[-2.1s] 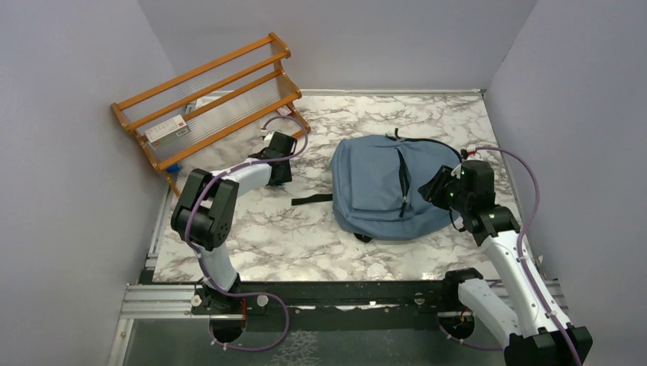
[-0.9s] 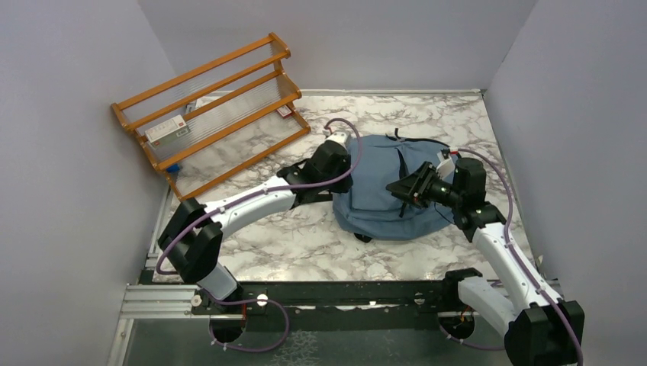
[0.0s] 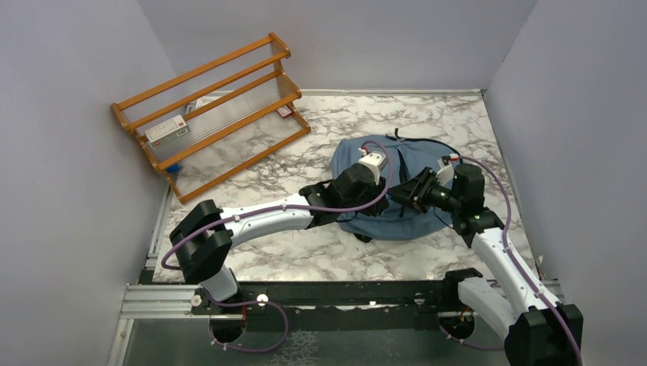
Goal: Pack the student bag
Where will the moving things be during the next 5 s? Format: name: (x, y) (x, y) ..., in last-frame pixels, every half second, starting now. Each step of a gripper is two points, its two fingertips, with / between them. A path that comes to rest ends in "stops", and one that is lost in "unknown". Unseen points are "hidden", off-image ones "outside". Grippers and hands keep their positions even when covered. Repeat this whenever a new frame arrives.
small light-blue stick: hidden hidden hidden (413, 196) (436, 202) (439, 203) (439, 203) (423, 197) (415, 181) hidden hidden
robot's left gripper: (382, 202)/(388, 204) (384, 201)/(390, 203) (384, 200)/(394, 205) (380, 196)/(398, 203) (393, 171)/(412, 178) (387, 169)/(405, 178) (390, 170)/(399, 175) (394, 173)/(394, 173) stops
robot's right gripper: (388, 190)/(391, 196) (388, 194)/(390, 198) (392, 195)/(394, 196) (426, 188)/(427, 189) (445, 194)/(447, 196) (447, 194)/(449, 196) (445, 194)/(448, 196) (429, 189)/(431, 190) (411, 174)/(413, 175) (402, 178)/(404, 179) (390, 181)/(391, 182)

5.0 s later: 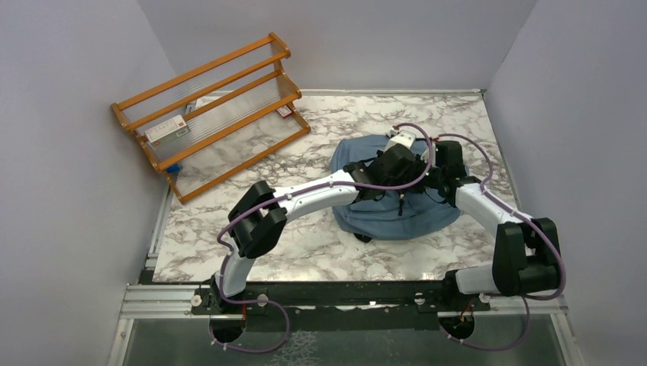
blue backpack: (394, 187) (394, 187) (394, 187) (394, 187) (394, 187) (390, 188) (370, 192) (360, 194) stops
robot's left gripper: (391, 174)/(391, 174) (390, 172)/(390, 172) (390, 172)/(397, 174) (348, 175)/(365, 179) (331, 190)/(346, 191) (333, 195)/(333, 195) (301, 184)/(301, 184) (286, 178)/(297, 176) (284, 177)/(297, 174) (288, 184)/(301, 182) (289, 188)/(301, 185)
robot's right gripper: (387, 182)/(389, 183) (391, 176)/(399, 180) (411, 176)/(421, 180) (408, 185)/(418, 189) (406, 188)/(416, 192) (408, 187)/(418, 191) (409, 188)/(418, 191) (392, 193)/(399, 195) (354, 216)/(362, 217) (345, 221)/(352, 223) (343, 218)/(349, 221)

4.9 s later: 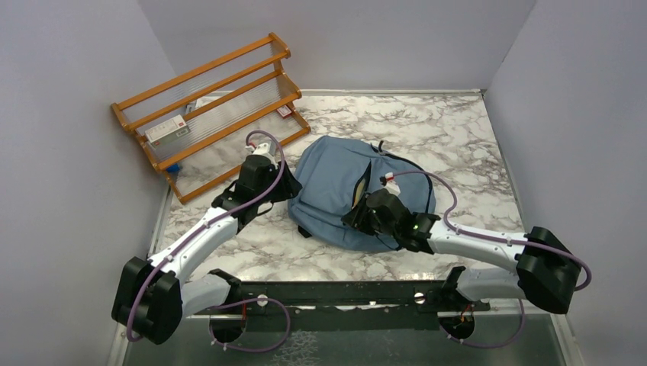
robot's left gripper: (289, 188)/(301, 185) (290, 187)/(302, 185) (290, 188)/(301, 186) (296, 189)/(309, 188) (326, 199)/(341, 208) (339, 202)/(355, 216) (342, 195)/(362, 207) (347, 198)/(359, 204) (351, 206)/(352, 206) (349, 213)/(350, 213) (348, 215)/(350, 216)
robot's right gripper: (343, 218)/(349, 221) (342, 219)/(345, 221) (345, 217)/(345, 217) (352, 196)/(352, 196) (357, 191)/(357, 191) (357, 188)/(357, 188) (354, 190)/(354, 190) (354, 190)/(354, 190) (355, 193)/(355, 193) (354, 190)/(354, 190) (354, 184)/(354, 184)

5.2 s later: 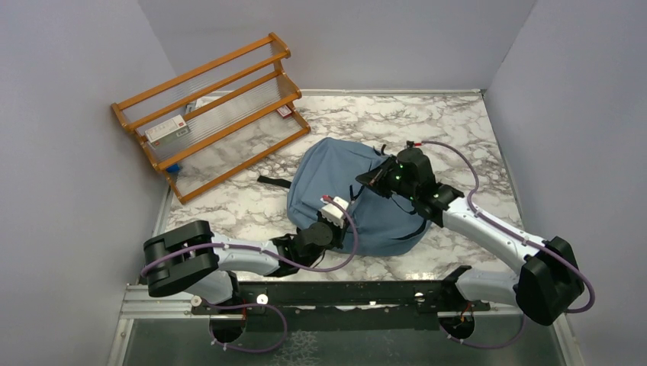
robot's left gripper: (349, 219)/(350, 220) (348, 226)/(349, 227) (346, 228)/(348, 228) (346, 228)/(348, 228) (346, 228)/(348, 228) (346, 227)/(348, 229) (345, 206)/(363, 216) (344, 195)/(362, 206) (351, 204)/(353, 205) (351, 210)/(352, 210) (351, 211)/(351, 211)
robot's right gripper: (359, 177)/(359, 177) (363, 163)/(363, 163) (346, 174)/(359, 171) (340, 195)/(350, 190) (347, 194)/(348, 193) (361, 180)/(361, 180) (366, 179)/(366, 179) (362, 180)/(362, 180) (364, 179)/(364, 179) (372, 165)/(372, 165) (382, 151)/(382, 151)

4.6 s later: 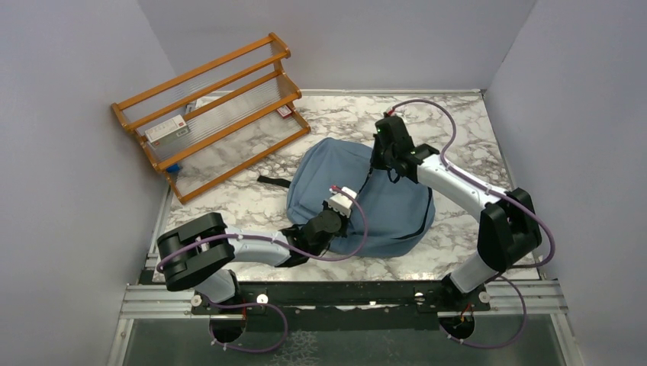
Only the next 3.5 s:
blue backpack: (361, 198) (360, 199) (357, 201) (354, 201) (358, 190) (373, 179) stops
robot's left gripper: (351, 210)/(351, 211) (351, 210)/(351, 210) (346, 212)/(347, 212) (341, 202)/(341, 202) (356, 179)/(356, 179) (373, 160)/(383, 167) (301, 160)/(331, 167) (243, 176)/(275, 174)
robot's right gripper: (374, 160)/(374, 160) (380, 152)/(380, 152) (380, 149)/(385, 150) (400, 157)/(413, 162) (404, 178)/(417, 184) (413, 182)/(428, 189) (418, 175)/(443, 183) (423, 177)/(451, 183)

